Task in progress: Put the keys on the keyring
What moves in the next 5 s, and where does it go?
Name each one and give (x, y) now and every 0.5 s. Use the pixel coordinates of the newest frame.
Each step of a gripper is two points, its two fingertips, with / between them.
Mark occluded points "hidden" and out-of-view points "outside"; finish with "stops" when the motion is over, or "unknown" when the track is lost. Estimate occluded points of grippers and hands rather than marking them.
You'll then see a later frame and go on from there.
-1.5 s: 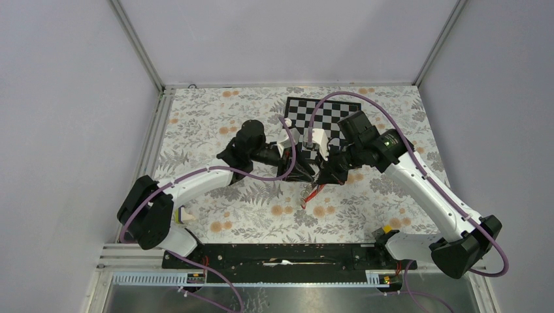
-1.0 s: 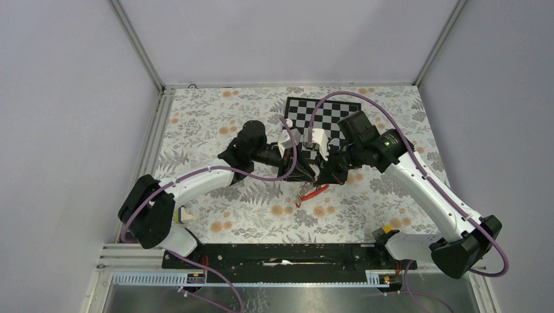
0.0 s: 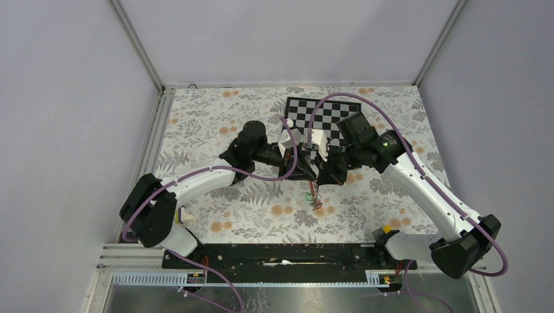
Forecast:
metal keyring holder with red handle: (314, 190) (315, 191) (315, 191) (315, 191) (312, 194) (310, 196) (306, 195) (302, 189) (306, 185) stops
key with red tag: (317, 206) (318, 206) (318, 206) (316, 207) (311, 212) (307, 215) (304, 212) (294, 200) (297, 202) (304, 206) (312, 205)
key with green tag: (309, 198) (309, 198) (310, 198) (309, 198) (305, 205) (302, 212) (301, 209) (294, 197) (296, 199) (300, 201) (304, 199)
robot's right gripper: (317, 183)/(317, 183) (317, 182)/(317, 182) (317, 182)/(317, 182) (317, 182)/(317, 182) (316, 188)/(318, 177) (315, 195)/(315, 185) (312, 192)/(312, 189) (310, 191)/(310, 191) (313, 190)/(313, 190) stops

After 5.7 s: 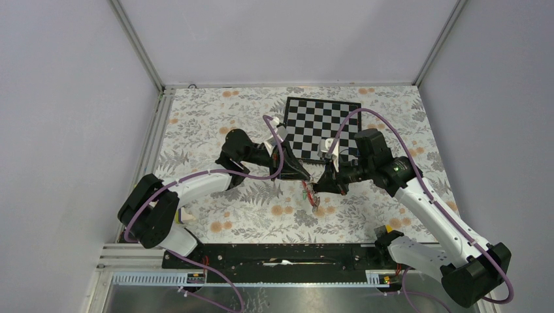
key with red tag: (315, 204) (312, 207) (306, 207) (299, 207) (299, 210) (307, 208) (320, 205) (321, 203) (312, 202) (300, 194) (297, 192)
key with green tag: (306, 196) (306, 205) (301, 205) (296, 204) (295, 208) (305, 206) (319, 202) (320, 200) (308, 199) (299, 190) (297, 188)
robot's left gripper: (310, 177)/(310, 177) (309, 179)/(309, 179) (308, 182)/(308, 182) (308, 182)/(308, 182) (308, 183)/(308, 183) (308, 183)/(308, 183) (309, 180)/(309, 181) (305, 171)/(304, 185) (293, 159)/(297, 175) (299, 168)/(306, 172) (308, 174)/(313, 176)
robot's right gripper: (314, 188)/(314, 188) (315, 188)/(315, 188) (317, 187)/(317, 187) (317, 187)/(317, 187) (315, 185)/(315, 185) (316, 185)/(316, 185) (317, 183)/(317, 183) (320, 183)/(320, 183) (317, 178)/(317, 178) stops

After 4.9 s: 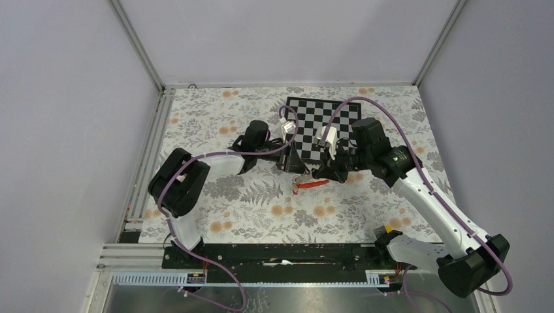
metal keyring holder with red handle: (311, 181) (312, 183) (310, 182) (309, 180) (309, 176) (318, 186) (317, 197) (308, 187) (316, 190) (320, 191) (321, 190)
key with red tag: (295, 190) (305, 200) (303, 196) (299, 195) (301, 193) (327, 217) (315, 213) (291, 192) (301, 203) (295, 195) (299, 198)
key with green tag: (295, 186) (303, 195) (302, 192) (298, 190) (297, 189) (314, 214) (312, 209) (293, 188) (301, 198) hidden hidden
robot's left gripper: (305, 170)/(310, 172) (313, 178)/(317, 181) (320, 185)/(324, 183) (324, 182)/(325, 181) (315, 172)/(316, 171) (298, 166)/(299, 167) (298, 164)/(298, 164) (298, 172)/(303, 173) (311, 186)/(315, 183) (321, 194)/(323, 189) (327, 201)/(328, 194)
robot's right gripper: (316, 174)/(316, 174) (316, 174)/(316, 174) (317, 175)/(317, 175) (320, 177)/(320, 177) (323, 179)/(323, 179) (326, 193)/(326, 193) (325, 195)/(325, 195) (320, 181)/(320, 181) stops

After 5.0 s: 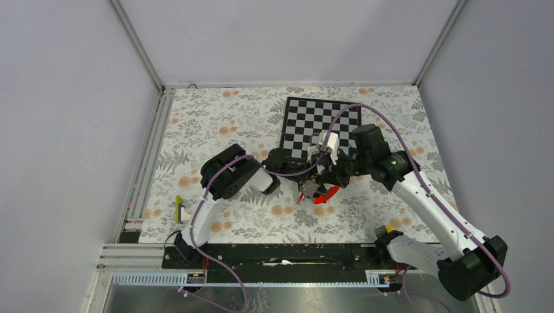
metal keyring holder with red handle: (321, 190) (321, 190) (318, 185) (314, 175) (306, 151) (278, 138) (256, 141) (251, 149) (244, 160) (238, 172) (243, 159)
key with red tag: (299, 198) (303, 201) (300, 196) (300, 186) (286, 174) (270, 168) (248, 167) hidden hidden (235, 193) (235, 185)
key with green tag: hidden hidden hidden (301, 187) (287, 172) (282, 165) hidden hidden hidden (245, 185) (243, 179)
key with blue tag: hidden hidden hidden (301, 190) (288, 180) (261, 171) (261, 163) hidden hidden (230, 191) (229, 185)
robot's left gripper: (327, 200)/(328, 194) (330, 199)/(330, 197) (326, 191)/(327, 189) (317, 179)/(319, 179) (297, 157)/(301, 160) (265, 127)/(270, 132) (236, 134)/(240, 139) (247, 154)/(249, 159) (242, 167)/(245, 172) (233, 156)/(236, 160) (235, 146)/(238, 150)
robot's right gripper: (319, 179)/(319, 179) (322, 180)/(322, 180) (326, 181)/(326, 181) (326, 182)/(326, 182) (326, 196)/(328, 190) (326, 193)/(329, 184) (330, 188)/(334, 179) (338, 184)/(343, 175) stops

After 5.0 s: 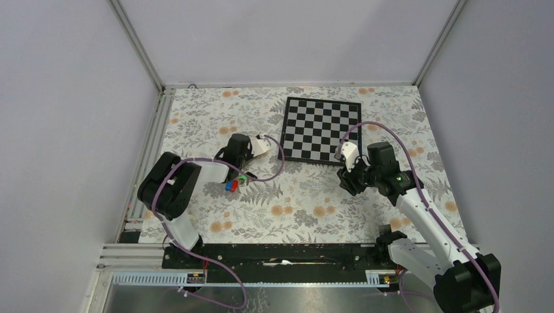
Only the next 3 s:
metal keyring holder with red handle: (242, 159) (245, 151) stops
key with red tag: (235, 185) (237, 178) stops
key with blue tag: (229, 185) (230, 177) (230, 171) stops
key with black tag: (251, 176) (254, 170) (254, 164) stops
robot's left gripper: (235, 146)/(238, 151) (230, 133)/(240, 146) (228, 131)/(241, 145) (204, 117)/(226, 128) (182, 124)/(209, 129) (187, 142)/(213, 144) (187, 141)/(214, 145)
robot's right gripper: (340, 185)/(347, 177) (339, 186)/(346, 177) (339, 186)/(346, 176) (337, 185)/(354, 167) (344, 161)/(367, 150) (350, 157)/(375, 148) (354, 155)/(380, 147)

